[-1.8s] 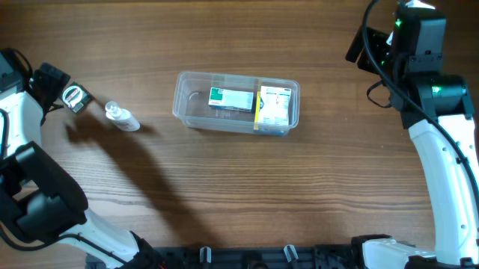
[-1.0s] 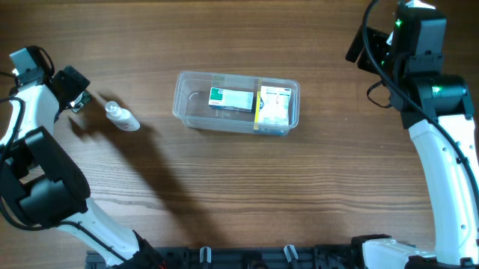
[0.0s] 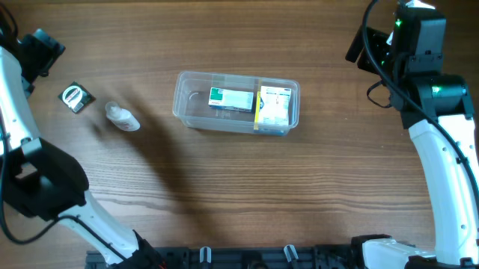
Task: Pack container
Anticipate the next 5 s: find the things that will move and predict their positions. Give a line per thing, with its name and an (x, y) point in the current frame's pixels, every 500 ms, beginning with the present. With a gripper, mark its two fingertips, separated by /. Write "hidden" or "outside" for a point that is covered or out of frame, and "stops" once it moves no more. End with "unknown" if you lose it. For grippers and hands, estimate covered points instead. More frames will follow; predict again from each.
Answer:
small dark green box with round label: (76, 97) (76, 98) (76, 98) (76, 98) (76, 98) (76, 99) (76, 94) (77, 66) (129, 59) (196, 64) hidden
robot's left gripper: (35, 84)/(60, 54) (61, 109)/(85, 84) (60, 107)/(85, 84) (60, 105)/(85, 83) (67, 110)/(91, 89) (72, 104)/(85, 93) (73, 105)/(86, 94) (63, 76)/(76, 63) (128, 49)/(146, 41) (206, 68)/(226, 67) (231, 102)/(250, 104)

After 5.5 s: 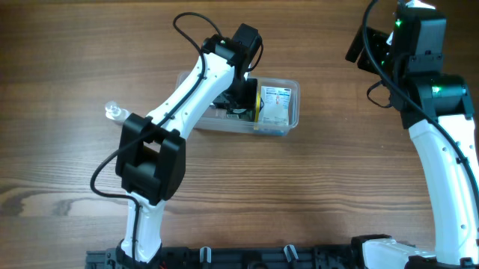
robot's left gripper: (232, 106)/(251, 108) (230, 109)/(250, 111) (229, 109)/(252, 110) (228, 108)/(253, 110) (210, 101)/(234, 101) (178, 72)/(216, 68) (92, 101)/(130, 82) (108, 132)/(134, 107) (114, 130)/(134, 102) (118, 123)/(131, 104) (118, 123)/(131, 104)

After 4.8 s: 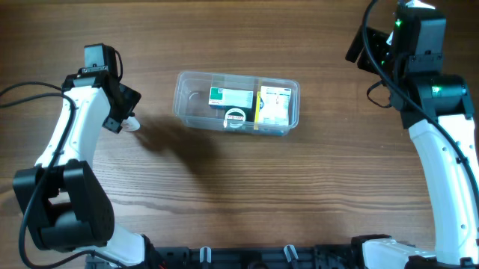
small white bottle: (123, 117) (123, 117) (123, 117) (125, 117) (128, 117) (165, 78) hidden hidden (191, 99) (193, 104) (195, 106)
robot's left gripper: (118, 123)/(131, 104) (118, 123)/(130, 104) (118, 125)/(130, 106) (120, 119)/(124, 112) (120, 112)/(127, 106) (153, 76)/(162, 73) (189, 77)/(199, 78) (189, 84)/(199, 85) (185, 88)/(194, 89) (190, 92)/(198, 92) (191, 98)/(199, 99)

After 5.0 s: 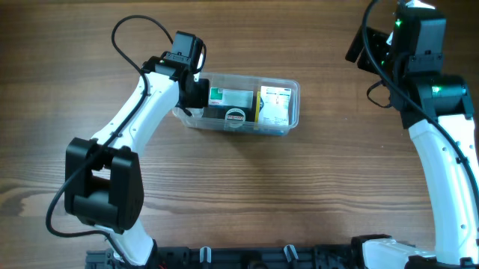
robot's left gripper: (191, 98)/(199, 99) (182, 97)/(210, 99) (179, 90)/(213, 94) (183, 88)/(220, 92) (127, 91)/(172, 83) (115, 132)/(162, 124) (86, 104)/(133, 88) (95, 122)/(135, 113) (116, 133)/(152, 131) (124, 144)/(158, 140) (124, 144)/(158, 140)

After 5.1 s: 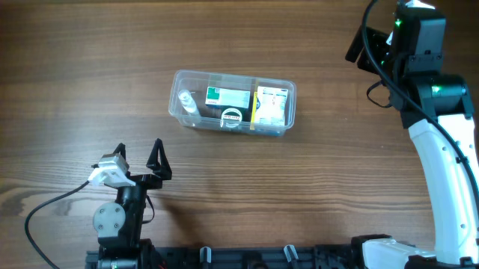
robot's right gripper: (358, 37)/(401, 50) (358, 37)/(401, 50) (383, 33)/(431, 50) (361, 100)/(404, 103) (333, 132)/(373, 122) (330, 138)/(369, 130) (329, 141)/(366, 135) stops

